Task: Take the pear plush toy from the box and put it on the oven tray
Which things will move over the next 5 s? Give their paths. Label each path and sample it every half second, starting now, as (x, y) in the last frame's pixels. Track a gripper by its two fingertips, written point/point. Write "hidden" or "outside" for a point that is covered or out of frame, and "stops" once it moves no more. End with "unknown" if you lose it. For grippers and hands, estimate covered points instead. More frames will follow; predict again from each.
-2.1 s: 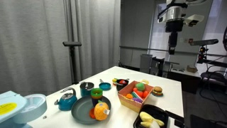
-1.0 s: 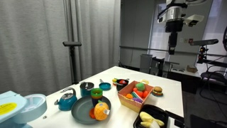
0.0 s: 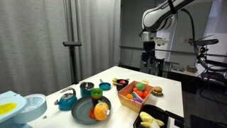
green pear plush toy: (140, 87) (140, 87) (140, 87) (140, 87) (141, 87) (142, 86) (140, 82) (140, 77) (140, 82) (140, 85) (140, 86)
red checkered cardboard box: (135, 96) (135, 96) (135, 96) (135, 96) (135, 96) (135, 96) (131, 93) (132, 91) (133, 93) stops
gripper: (152, 64)/(146, 67) (150, 66)/(144, 69) (149, 66)/(143, 69) (143, 73)/(136, 76) (145, 82)/(138, 87) (144, 85)/(140, 88) (140, 81)/(138, 83) (140, 76)/(138, 79) (142, 71)/(138, 76) (141, 74)/(135, 77) (141, 81)/(134, 85)

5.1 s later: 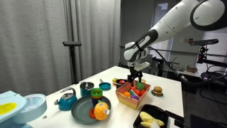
green pear plush toy: (140, 86) (139, 86) (140, 86) (140, 86) (141, 85) (141, 85) (141, 86) (141, 87) (135, 82) (128, 73) (122, 73)
gripper: (140, 82)/(134, 86) (142, 83)/(135, 88) (143, 82)/(138, 87) (142, 82)/(138, 86) (142, 82)/(139, 85) (143, 81)/(137, 86) (143, 82)/(137, 87) (142, 85)/(138, 88) (137, 82)/(136, 83) (130, 72)/(129, 72) (123, 71)/(123, 72)

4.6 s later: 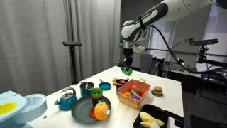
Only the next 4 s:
green pear plush toy: (127, 71) (121, 73) (133, 80) (138, 87) (142, 94) (141, 97) (143, 98) (152, 100) (156, 100)
gripper: (129, 71)/(128, 71) (122, 72)/(122, 73) (134, 79)/(134, 80) (139, 85)/(139, 86) (144, 93)/(144, 95) (143, 96)/(142, 98) (142, 97)/(142, 98) (151, 97)/(151, 99) (155, 97)/(155, 100)

